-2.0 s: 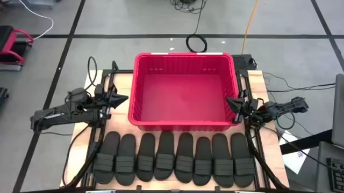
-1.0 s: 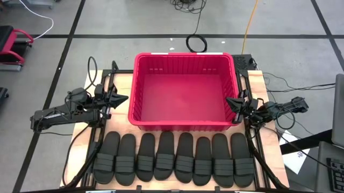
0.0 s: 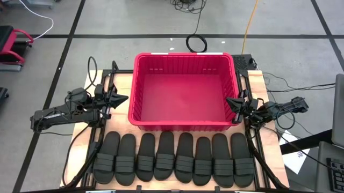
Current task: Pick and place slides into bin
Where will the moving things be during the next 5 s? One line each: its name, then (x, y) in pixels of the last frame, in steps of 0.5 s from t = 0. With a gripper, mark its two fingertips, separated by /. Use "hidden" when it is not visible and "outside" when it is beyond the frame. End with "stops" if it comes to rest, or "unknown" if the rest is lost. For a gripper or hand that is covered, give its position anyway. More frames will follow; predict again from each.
robot's left gripper: (128, 98)/(128, 98) (128, 98)/(128, 98) (128, 98)/(128, 98) (127, 97)/(127, 97) (127, 98)/(127, 98) (111, 69)/(112, 69) (99, 66)/(99, 66) (116, 96)/(116, 100) (118, 114)/(117, 118) (119, 125)/(119, 129) (108, 139)/(107, 143)

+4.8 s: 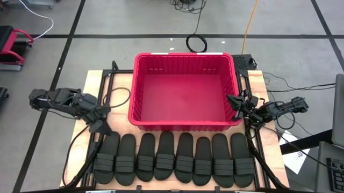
black slide sandal: (106, 158) (106, 158) (106, 158) (106, 159) (105, 159) (105, 159) (105, 158) (106, 152) (107, 141) (118, 114) (134, 74)
robot's left gripper: (111, 133)/(111, 136) (105, 146)/(103, 151) (105, 152)/(103, 158) (106, 158)/(103, 163) (101, 159)/(98, 165) (103, 163)/(100, 169) (100, 169)/(100, 170) (103, 161)/(103, 161) (102, 152)/(102, 152) (119, 122)/(119, 122) (138, 88)/(138, 88)

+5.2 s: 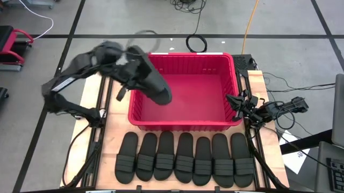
black slide sandal: (149, 76) (156, 78) (154, 84) (153, 90) (152, 94) (150, 97) (149, 100) (151, 101) stops
robot's left gripper: (148, 89)/(148, 89) (154, 90)/(154, 90) (152, 95)/(152, 95) (151, 101)/(151, 101) (149, 107)/(149, 107) (148, 109)/(148, 109) (148, 108)/(148, 108) (149, 107)/(149, 107) (153, 110)/(153, 110) (155, 108)/(155, 108) (150, 108)/(150, 108)

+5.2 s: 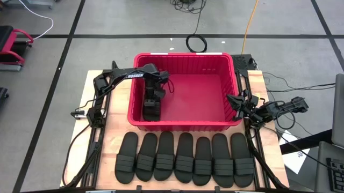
black slide sandal: (153, 102) (154, 103) (153, 104) (152, 101) (150, 100) (148, 101) (147, 98) stops
robot's left gripper: (151, 108)/(151, 108) (154, 104)/(154, 104) (153, 107)/(153, 107) (152, 102)/(152, 102) (148, 106)/(148, 106) (148, 104)/(148, 104) (146, 98)/(146, 98) stops

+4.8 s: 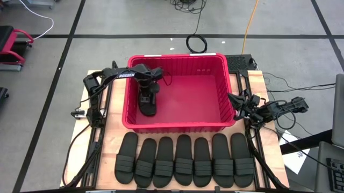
robot's left gripper: (147, 100)/(147, 100) (150, 92)/(150, 97) (147, 94)/(147, 101) (166, 101)/(166, 101) (160, 102)/(160, 102) (158, 101)/(158, 101) (162, 89)/(162, 89) (161, 95)/(161, 95) (155, 88)/(155, 88) (158, 86)/(158, 86) (157, 79)/(157, 79)

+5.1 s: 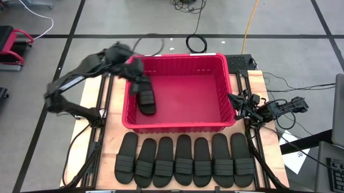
black slide sandal: (126, 158) (126, 158) (126, 158) (126, 158) (126, 158) (126, 159) (121, 164) (119, 140) (125, 70) (164, 86) (162, 90)
robot's left gripper: (150, 83)/(150, 83) (128, 115)/(128, 115) (114, 147)/(113, 148) (117, 152)/(115, 158) (123, 153)/(120, 162) (125, 159)/(122, 167) (117, 175)/(117, 176) (117, 149)/(117, 149) (132, 83)/(132, 83) (161, 94)/(161, 94) (161, 97)/(161, 97)

